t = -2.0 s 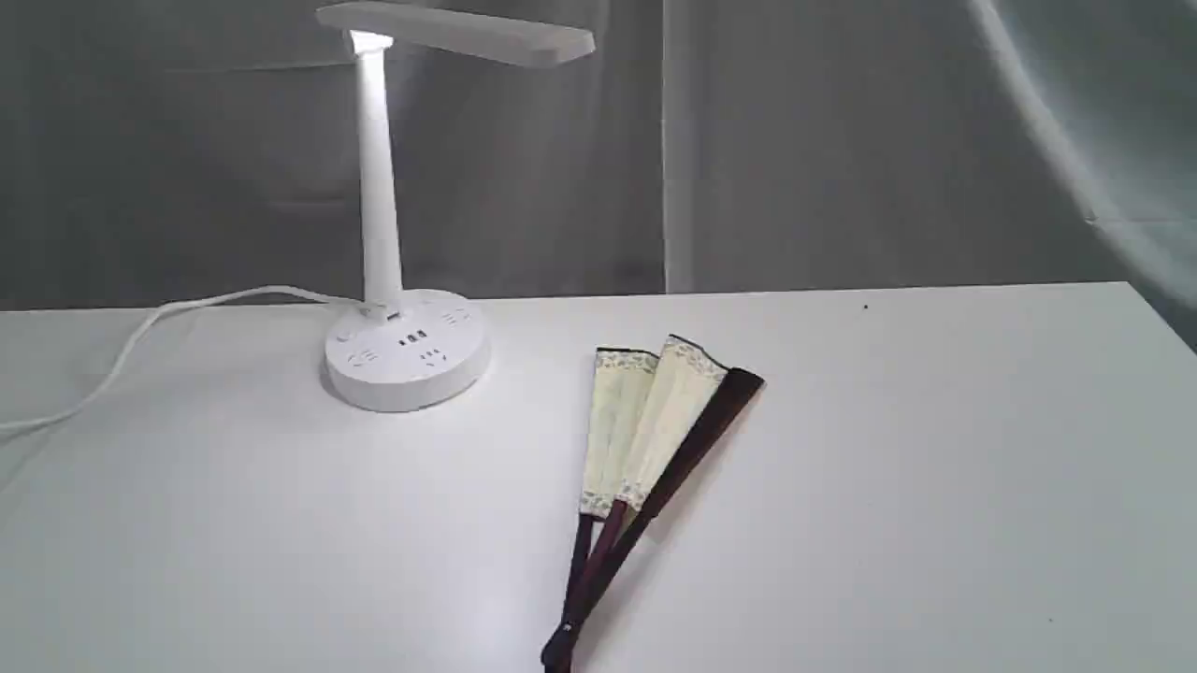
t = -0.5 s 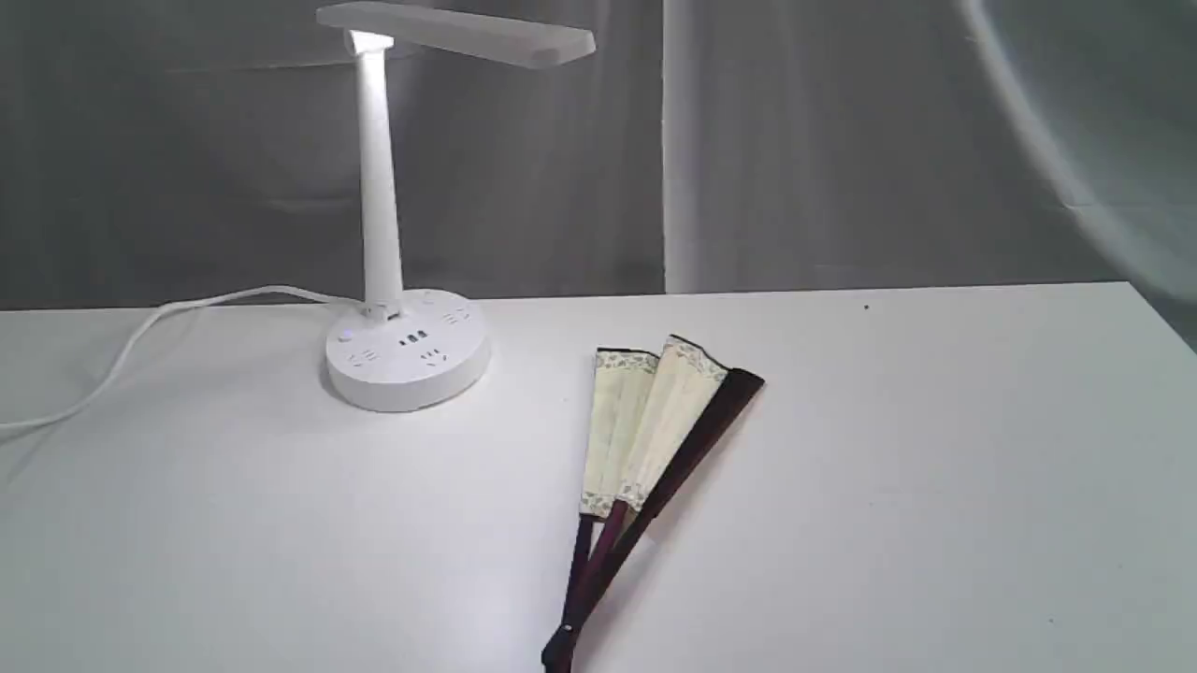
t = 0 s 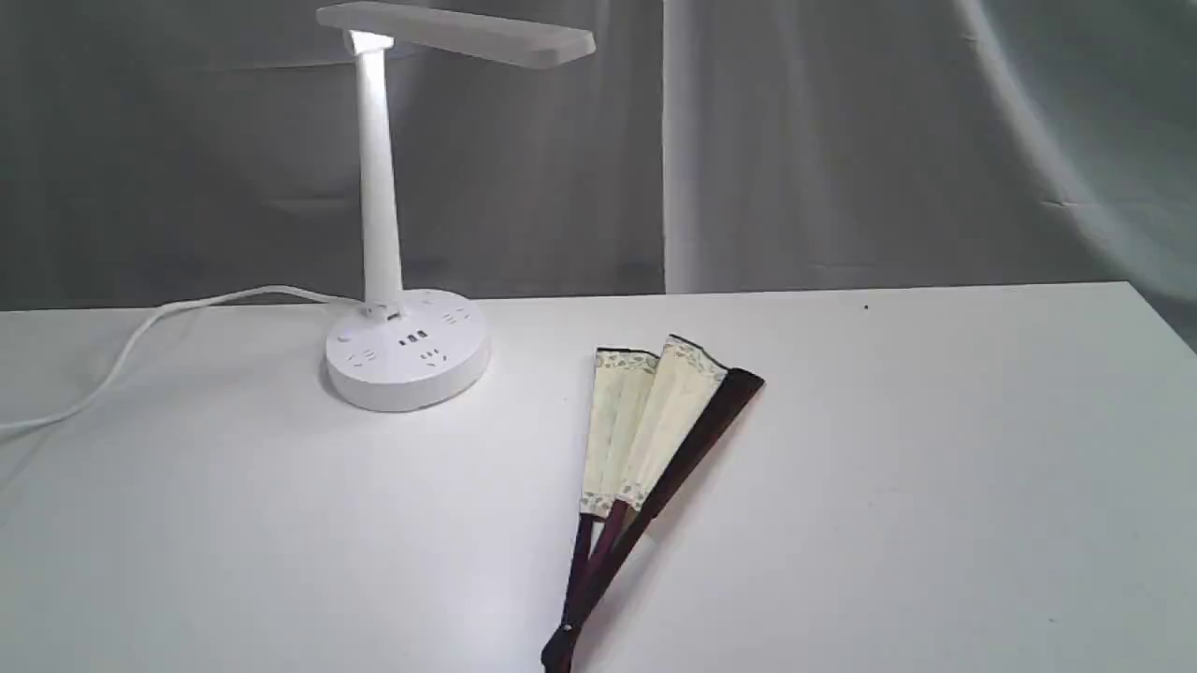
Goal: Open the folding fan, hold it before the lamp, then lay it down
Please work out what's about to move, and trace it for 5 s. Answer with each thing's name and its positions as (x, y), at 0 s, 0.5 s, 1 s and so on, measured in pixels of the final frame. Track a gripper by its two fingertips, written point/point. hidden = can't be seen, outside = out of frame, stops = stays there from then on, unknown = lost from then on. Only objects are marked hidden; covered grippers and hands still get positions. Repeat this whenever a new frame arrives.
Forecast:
robot's left gripper: outside outside outside outside (72, 511)/(78, 510) (148, 576)/(153, 576) (196, 617)/(196, 617) (231, 656)/(231, 656) (247, 665)/(247, 665) (264, 656)/(265, 656) (265, 656)/(265, 656)
robot's right gripper: outside outside outside outside (1036, 462)/(1071, 464) (908, 506)/(955, 524) (835, 541)/(876, 562) (779, 635)/(827, 638) (682, 577)/(733, 584) (615, 500)/(678, 536) (632, 499)/(682, 552)

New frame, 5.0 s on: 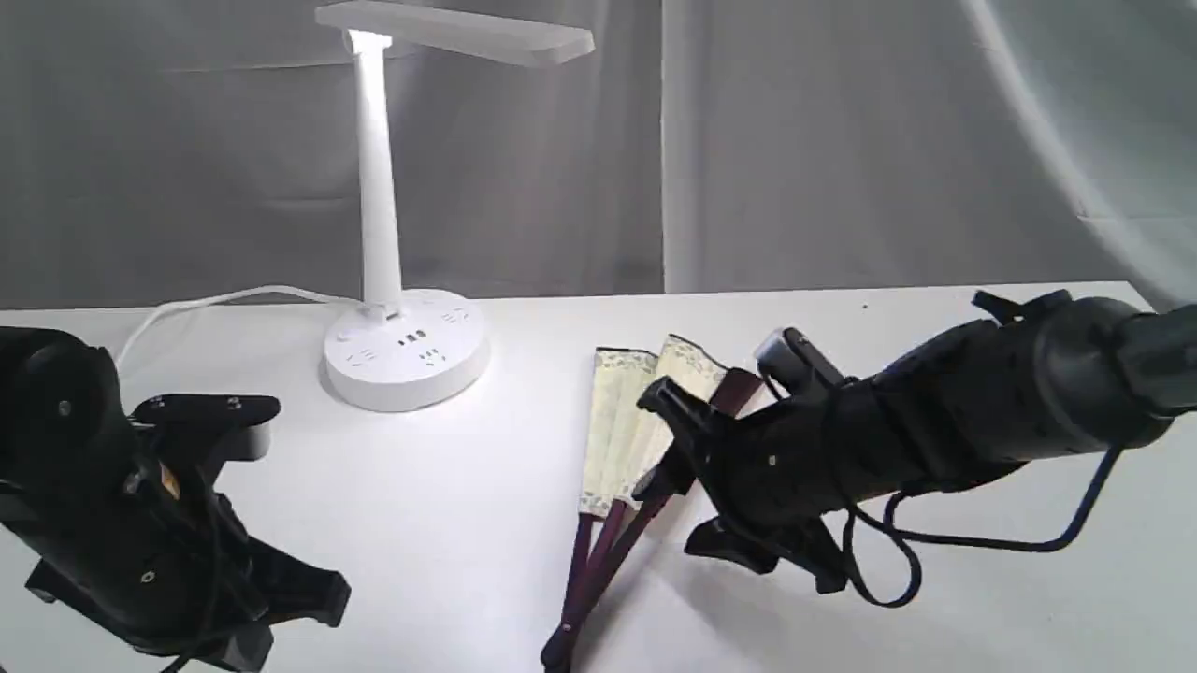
cream folding fan with maroon ribs: (647, 464) (647, 464) (647, 464) (647, 464) (647, 464) (635, 461) (618, 449) (582, 413) (547, 406) (605, 413) (665, 423)
robot's left gripper: (265, 656)/(265, 656) (265, 656)/(266, 656) (266, 656)/(266, 656) (266, 656)/(267, 656) (269, 657)/(269, 657) (269, 657)/(269, 657) (268, 658)/(269, 658) (269, 657)/(269, 657) (257, 652)/(311, 658) (280, 651)/(328, 660) (364, 558)/(404, 569)
robot's right gripper: (631, 506)/(683, 558) (628, 452)/(665, 509) (632, 471)/(667, 529) (623, 478)/(656, 529) (618, 489)/(647, 531) (623, 504)/(632, 517) (600, 480)/(606, 488) (569, 429)/(575, 437) (535, 449)/(540, 456) (620, 438)/(623, 446) (686, 471)/(690, 479)

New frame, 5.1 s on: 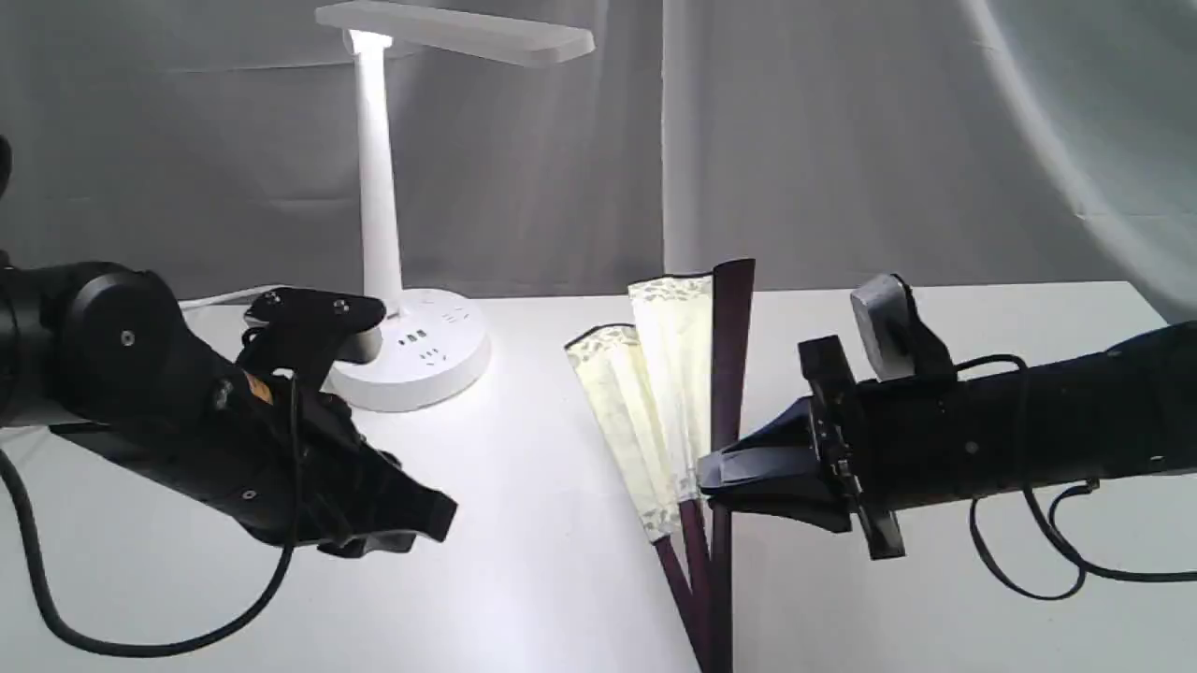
cream folding fan with maroon ribs: (679, 426) (737, 415) stops
robot's left gripper: (382, 526)/(421, 535) (442, 460)/(481, 463) (434, 393)/(481, 398) (436, 381)/(450, 386) (462, 438)/(462, 438) (498, 384)/(498, 384) (497, 369)/(526, 369) (547, 458)/(592, 397) (640, 422)/(641, 345) (673, 404)/(665, 329) (685, 387)/(681, 336)
robot's right gripper: (702, 483)/(705, 490) (756, 462)/(759, 470) (755, 459)/(758, 466) (755, 458)/(758, 465) (755, 459)/(758, 466) (755, 459)/(758, 466) (755, 458)/(758, 465) (755, 455)/(758, 462) stops

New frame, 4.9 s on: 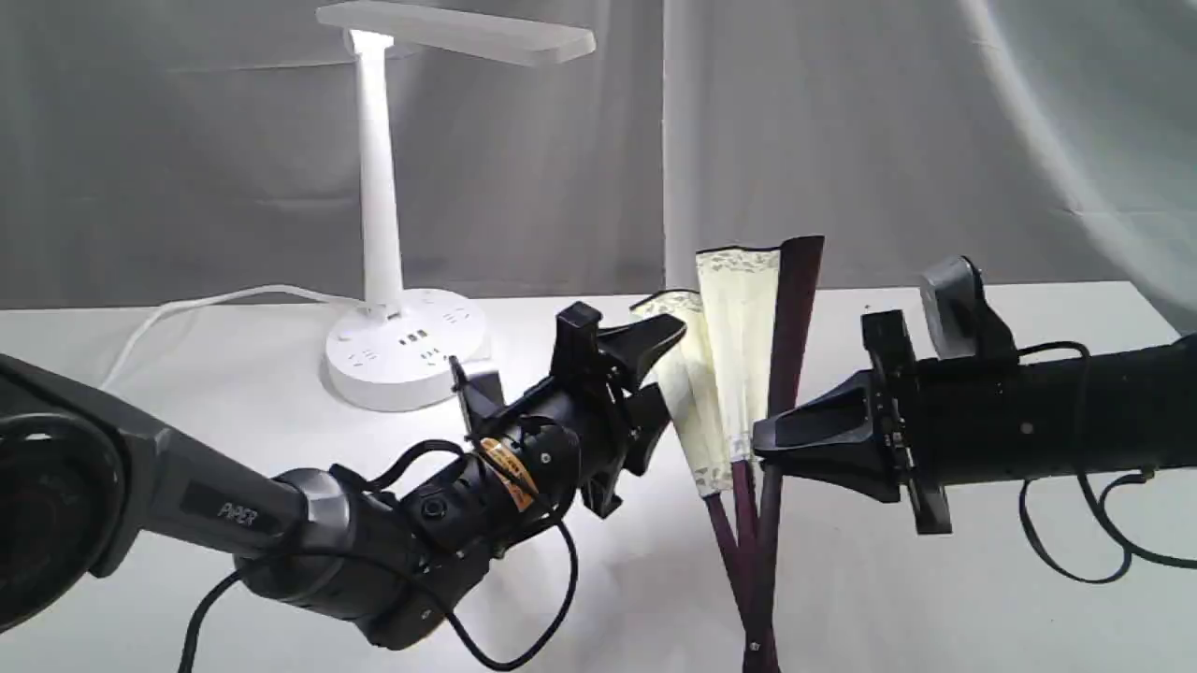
cream folding fan with maroon ribs: (739, 406) (735, 406) (720, 408) (720, 417) (721, 424) (723, 421) (726, 403) (729, 385) (717, 375) (732, 393) (731, 397)
robot's left gripper: (686, 390)/(680, 322) (683, 383)/(683, 369) (686, 375)/(683, 347) (695, 364)/(695, 362) (695, 377)/(695, 375) (692, 373)/(691, 371) (688, 372)/(688, 370) (656, 325)/(656, 323) (557, 315)/(557, 313) (515, 350)/(514, 348) (464, 395)/(463, 393)
robot's right gripper: (754, 446)/(757, 453) (745, 448)/(748, 455) (733, 453)/(736, 460) (730, 448)/(736, 464) (725, 401)/(740, 444) (750, 367)/(766, 406) (759, 372)/(763, 384) (815, 332)/(816, 344) (877, 317)/(878, 328) (985, 394)/(984, 407) (1047, 425)/(1046, 438)

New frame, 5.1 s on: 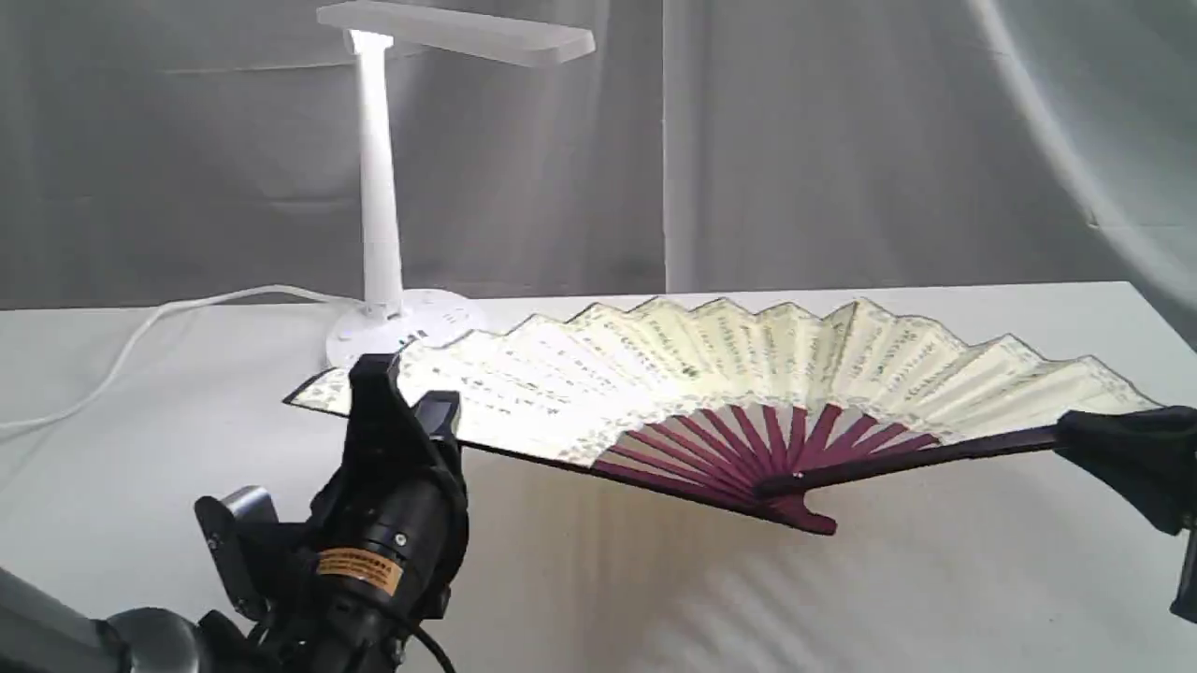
cream folding fan with maroon ribs: (729, 396) (717, 389) (706, 373) (704, 321) (626, 285) (513, 259) (445, 254) (430, 221) stops
robot's left gripper: (452, 407)/(452, 405) (424, 403)/(424, 401) (419, 390)/(419, 387) (397, 351)/(396, 349) (312, 330)/(311, 327) (158, 305)/(157, 302) (44, 303)/(42, 300) (25, 280)/(23, 278) stops
robot's right gripper: (1060, 426)/(1059, 439) (1074, 429)/(1072, 442) (1074, 427)/(1072, 440) (1098, 354)/(1096, 367) (1030, 324)/(1029, 338) (899, 262)/(898, 276) (820, 269)/(821, 283) (824, 220)/(824, 235) stops

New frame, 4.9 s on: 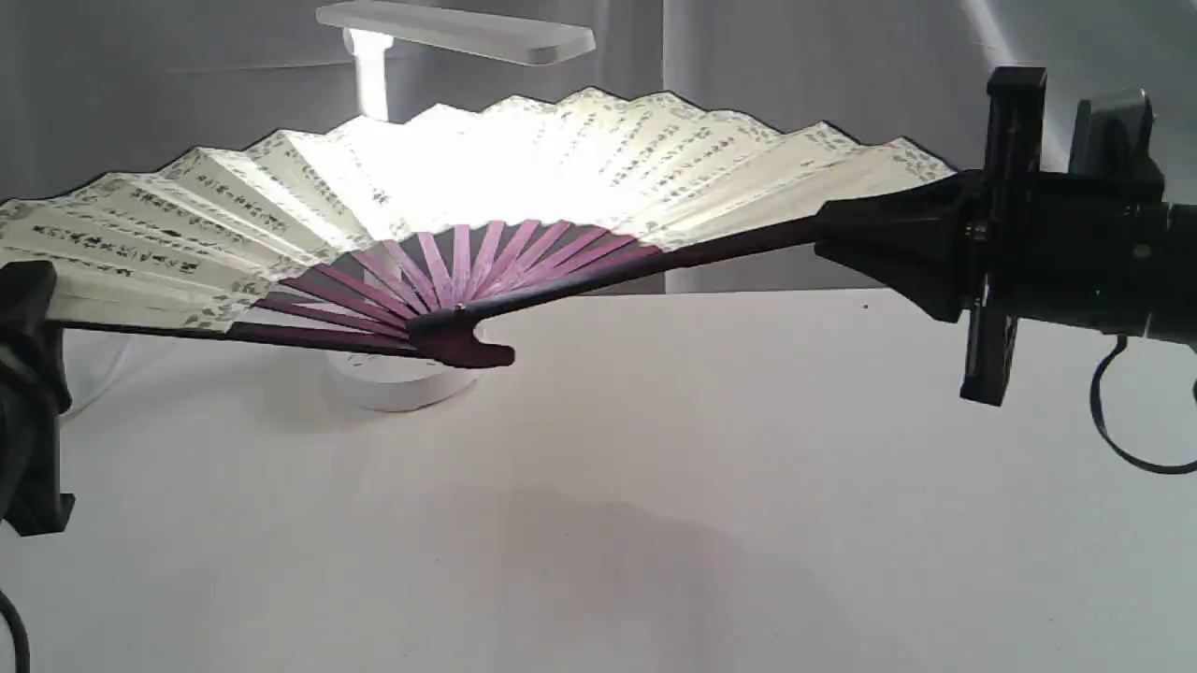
cream folding fan with maroon ribs: (430, 222) (430, 222) (432, 226) (471, 315) (511, 357) (552, 387) (589, 413) (620, 430) (646, 447) (651, 454) (657, 483)
robot's left gripper: (25, 279)/(24, 277) (25, 279)/(24, 277) (31, 285)/(30, 282) (90, 347)/(89, 344) (132, 403)/(131, 400) (233, 451)/(233, 449) (312, 464)/(312, 461) (362, 481)/(362, 477) (397, 500)/(397, 496) (398, 504)/(398, 497) (402, 536)/(405, 498)
robot's right gripper: (824, 220)/(824, 235) (824, 220)/(824, 235) (824, 220)/(824, 235) (832, 293)/(833, 307) (847, 350)/(849, 364) (884, 382)/(888, 396) (926, 427)/(932, 443) (955, 445)/(963, 462) (979, 461)/(988, 478) (981, 466)/(991, 484) (973, 479)/(1007, 527)

